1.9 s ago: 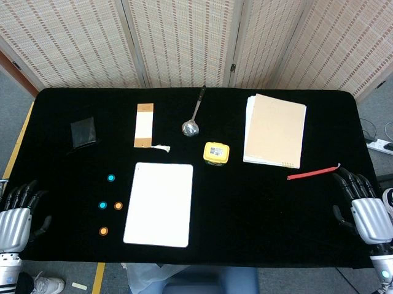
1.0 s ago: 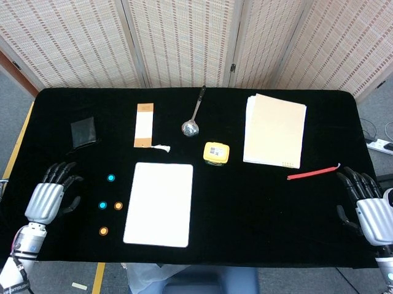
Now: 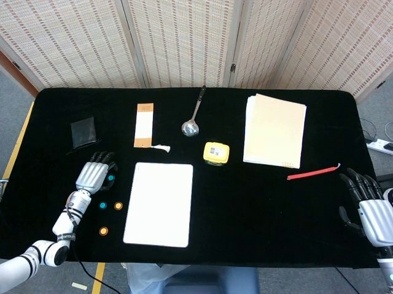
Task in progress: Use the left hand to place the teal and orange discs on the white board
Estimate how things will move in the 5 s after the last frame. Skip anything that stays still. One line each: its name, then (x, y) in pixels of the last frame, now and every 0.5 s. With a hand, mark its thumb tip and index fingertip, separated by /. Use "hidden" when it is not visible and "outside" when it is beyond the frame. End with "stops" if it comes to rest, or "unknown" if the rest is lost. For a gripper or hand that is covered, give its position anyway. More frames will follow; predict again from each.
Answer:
teal disc: (111, 178) (111, 178) (111, 178) (111, 178) (122, 178) (142, 181) (148, 183) stops
left robot hand: (113, 182)/(117, 170) (110, 183)/(113, 173) (111, 183)/(113, 174) (110, 183)/(112, 174) (122, 183)/(124, 174) (139, 186)/(144, 175) (136, 192)/(142, 177) (113, 204)/(118, 192) (104, 212)/(109, 200) (102, 211)/(105, 201) (103, 208)/(107, 199)

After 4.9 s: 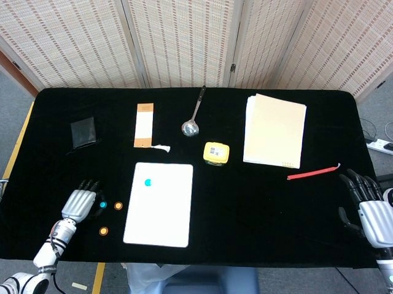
teal disc: (103, 205) (116, 196) (140, 188) (158, 184) (163, 185) stops
orange disc: (119, 206) (119, 206) hidden hidden hidden hidden (119, 206) (119, 206) (119, 206) (118, 205) (133, 205)
left robot hand: (101, 209)/(104, 200) (114, 201)/(117, 192) (138, 193)/(142, 184) (156, 189)/(160, 180) (158, 189)/(164, 177) (150, 192)/(157, 178) (126, 205)/(131, 194) (117, 212)/(123, 202) (117, 211)/(122, 202) (117, 210)/(121, 201) (132, 210)/(136, 201)

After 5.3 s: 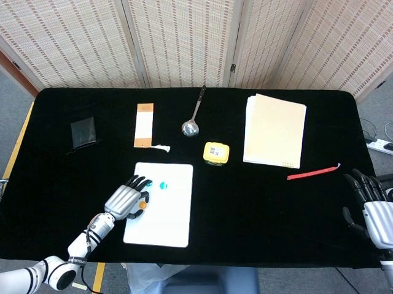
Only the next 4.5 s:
orange disc: hidden (104, 231) (104, 231) (104, 231) (104, 231) (104, 231) (105, 228) (128, 217) (159, 209) (165, 208)
left robot hand: (142, 210)/(147, 202) (137, 210)/(146, 194) (111, 221)/(117, 208) (101, 234)/(107, 221) (102, 237)/(108, 226) (102, 236)/(105, 226) (103, 232)/(107, 223) (126, 222)/(131, 213) (158, 214)/(163, 205) (161, 212)/(170, 201)
right robot hand: (345, 208)/(345, 175) (342, 206)/(342, 173) (335, 205)/(333, 172) (332, 204)/(330, 172) (331, 204)/(329, 172) (332, 204)/(330, 172) (332, 204)/(330, 172) (335, 205)/(334, 172) (341, 205)/(341, 172) (343, 205)/(343, 172)

